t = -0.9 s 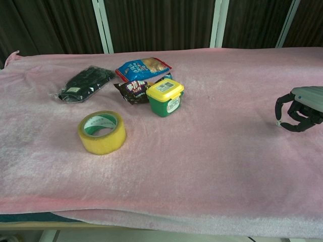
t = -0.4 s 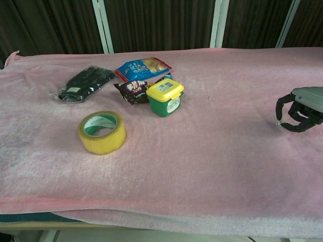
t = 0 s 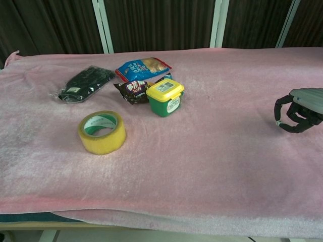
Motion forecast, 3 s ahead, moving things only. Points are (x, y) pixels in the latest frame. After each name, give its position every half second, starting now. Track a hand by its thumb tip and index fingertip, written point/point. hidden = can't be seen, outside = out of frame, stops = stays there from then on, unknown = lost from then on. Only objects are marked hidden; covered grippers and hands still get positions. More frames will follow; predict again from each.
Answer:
small white die: (279, 123) (280, 124) (276, 105) (228, 114) (193, 114) (180, 108) (180, 108)
five-fingered robot hand: (280, 125)/(278, 120) (279, 126)/(279, 121) (275, 108)/(274, 102) (279, 94)/(271, 60) (295, 93)/(288, 53) (314, 100)/(311, 73) outside

